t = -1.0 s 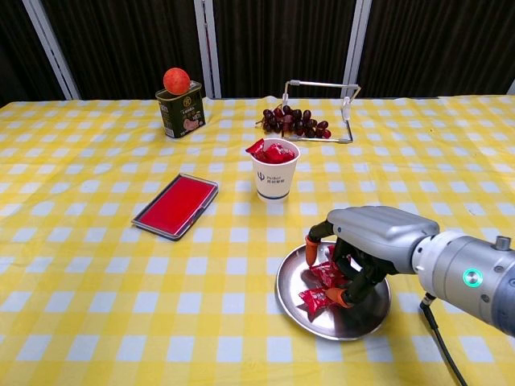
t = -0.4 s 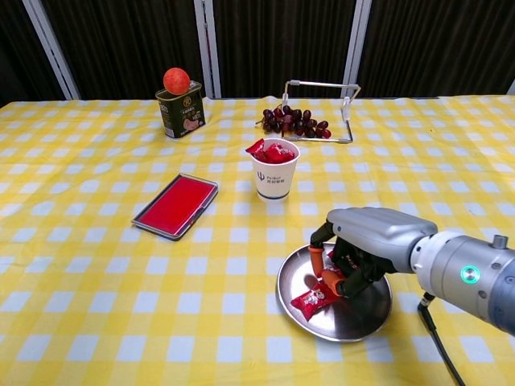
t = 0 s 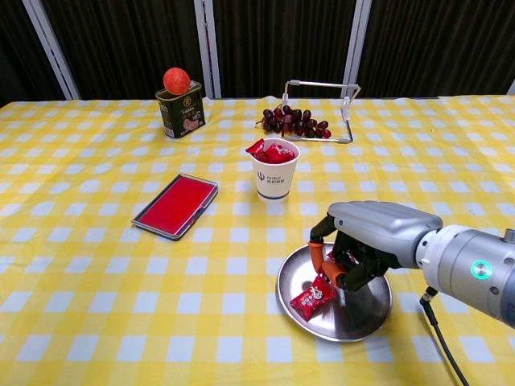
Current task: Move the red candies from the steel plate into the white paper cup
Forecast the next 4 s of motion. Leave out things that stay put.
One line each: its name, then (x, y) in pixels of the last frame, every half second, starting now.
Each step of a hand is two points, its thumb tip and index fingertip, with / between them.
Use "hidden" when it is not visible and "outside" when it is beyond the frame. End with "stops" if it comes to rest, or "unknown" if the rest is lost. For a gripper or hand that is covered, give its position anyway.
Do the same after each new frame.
red wrapped candy: (337, 275) (340, 276) (339, 273) (333, 260) (314, 202) (287, 137) (285, 145) (287, 152) (287, 151)
robot hand: (325, 265)/(319, 271) (329, 257)/(324, 272) (328, 251)/(322, 270) (321, 236)/(315, 255) (304, 177)/(297, 197) (278, 113)/(273, 132) (277, 124)/(271, 137) (273, 136)/(265, 129) (276, 113)/(262, 89)

